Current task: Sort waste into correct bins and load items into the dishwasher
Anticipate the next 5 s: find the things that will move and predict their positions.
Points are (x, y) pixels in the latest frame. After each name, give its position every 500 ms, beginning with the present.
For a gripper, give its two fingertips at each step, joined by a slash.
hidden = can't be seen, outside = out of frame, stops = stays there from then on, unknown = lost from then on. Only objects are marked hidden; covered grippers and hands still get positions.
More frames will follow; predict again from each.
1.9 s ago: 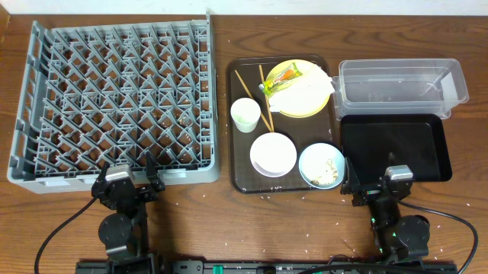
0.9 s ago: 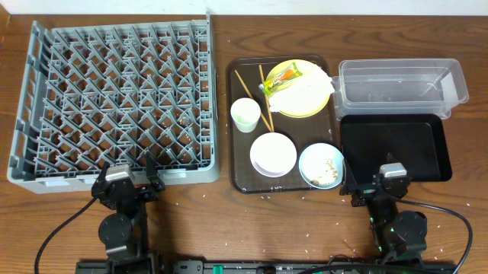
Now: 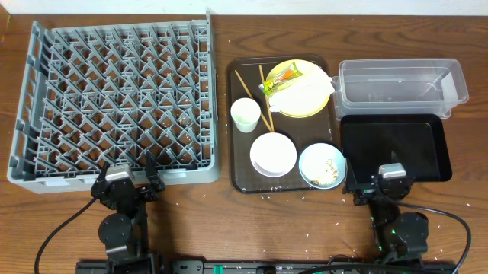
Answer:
white crumpled napkin: (302, 90) (302, 90) (302, 90) (302, 90) (301, 90) (300, 91) (302, 89) (319, 72) (355, 79) (388, 89) (389, 88)
robot's right gripper: (348, 157)/(391, 152) (354, 139)/(403, 129) (327, 74)/(369, 57) (288, 59)/(320, 53) (281, 70)/(313, 82) (284, 84)/(311, 98) (296, 93)/(297, 93) (310, 70)/(310, 70) (395, 61)/(395, 61) (375, 46)/(399, 66) (276, 59)/(305, 66)

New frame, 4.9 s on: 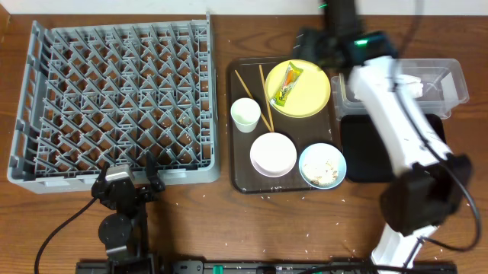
green and orange snack wrapper: (287, 84) (287, 84) (287, 85) (338, 77) (366, 92) (365, 96) stops
light blue bowl: (322, 165) (322, 165) (322, 165) (322, 165) (322, 165) (322, 165) (322, 165) (323, 165) (323, 163) (351, 147) (373, 140)
rice and food scraps: (324, 170) (324, 170) (324, 170) (324, 170) (324, 170) (324, 170) (324, 170) (325, 170) (325, 168) (353, 153) (376, 155)
robot's right gripper: (290, 48)/(321, 56) (267, 80)/(294, 86) (286, 90)/(286, 90) (330, 70)/(330, 70) (363, 89)/(375, 102) (341, 62)/(372, 74) (295, 176)/(313, 169) (295, 174)/(303, 170) (306, 176)/(306, 176) (329, 137)/(329, 137) (362, 133)/(362, 133)

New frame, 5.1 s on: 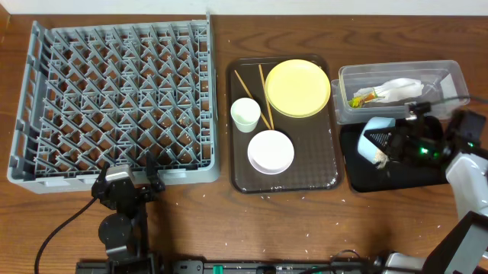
light blue bowl: (376, 139) (386, 135) (392, 147) (400, 142) (364, 125) (338, 137) (320, 149) (316, 149) stops
white cup: (246, 114) (246, 114) (246, 114) (246, 114) (246, 114) (246, 114) (246, 114) (246, 114) (246, 114) (261, 93) (280, 67)
robot's right gripper: (366, 133)/(366, 133) (385, 128)/(385, 128) (399, 135)/(399, 135) (404, 130)/(404, 130) (349, 119)/(349, 119) (311, 141)/(311, 141) (296, 158)/(301, 156) (273, 110)/(299, 103) (253, 105)/(275, 101) (258, 113)/(258, 113) (309, 45)/(309, 45)

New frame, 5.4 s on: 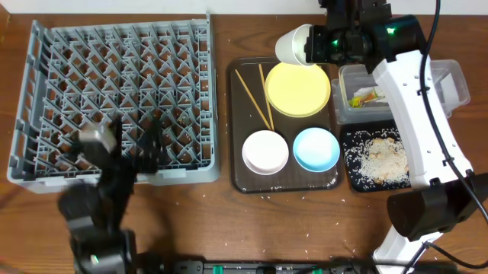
white cup: (295, 46) (293, 46) (239, 54) (218, 71) (201, 90) (201, 92) (201, 93) (187, 89) (185, 113) (190, 139) (193, 152)
robot's left gripper: (121, 112)/(157, 112) (167, 74)/(175, 64) (189, 94)/(183, 72) (191, 99)/(189, 82) (197, 101)/(196, 82) (197, 98)/(197, 87) (197, 98)/(196, 86) (180, 94)/(182, 77) (156, 112)/(172, 94) (177, 140)/(200, 129) (180, 152)/(202, 143)
robot's right gripper: (307, 49)/(307, 49) (303, 49)/(303, 49) (242, 56)/(242, 56) (214, 71)/(214, 71) (193, 90)/(193, 90) (190, 95)/(190, 94) (221, 68)/(226, 65) (259, 68)/(282, 64) (280, 64)/(313, 54) (283, 68)/(316, 58) (284, 69)/(317, 59)

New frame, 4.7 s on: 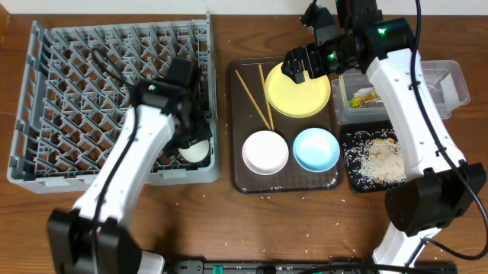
pale pink bowl: (265, 152) (265, 152) (265, 152) (265, 152) (265, 152) (266, 153) (263, 139) (256, 122) (226, 100) (174, 91) (151, 93)
robot's left gripper: (179, 145)/(202, 135) (176, 154)/(206, 142) (182, 143)/(212, 131) (234, 119)/(266, 120) (240, 134)/(266, 145) (251, 145)/(265, 153) (257, 148)/(258, 148) (236, 115)/(237, 115) (197, 94)/(198, 94) (138, 87)/(139, 87) (140, 97)/(142, 97)
robot's right gripper: (284, 69)/(316, 59) (284, 69)/(317, 59) (285, 73)/(317, 64) (307, 55)/(339, 51) (326, 43)/(361, 40) stops

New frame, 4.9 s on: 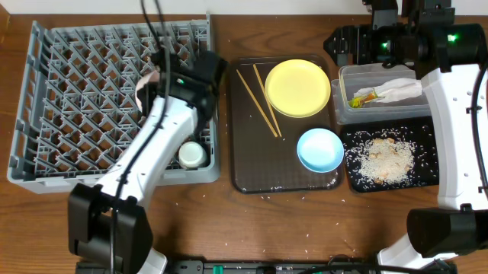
light blue bowl: (320, 150) (320, 150) (320, 150) (320, 150) (320, 150) (320, 150) (320, 150) (320, 150) (320, 147) (315, 136) (278, 99)
pale pink bowl: (151, 92) (152, 95) (170, 95) (181, 106) hidden hidden (188, 114) (188, 114) (188, 114) (188, 114) hidden
robot's left gripper: (140, 94)/(142, 94) (142, 98)/(143, 98) (160, 99)/(161, 99) (170, 116)/(179, 116) (176, 118)/(203, 116) (212, 91)/(239, 82) (271, 130)/(295, 126) (291, 144)/(314, 141) (300, 148)/(309, 147) (297, 145)/(298, 145) (267, 105)/(268, 105)

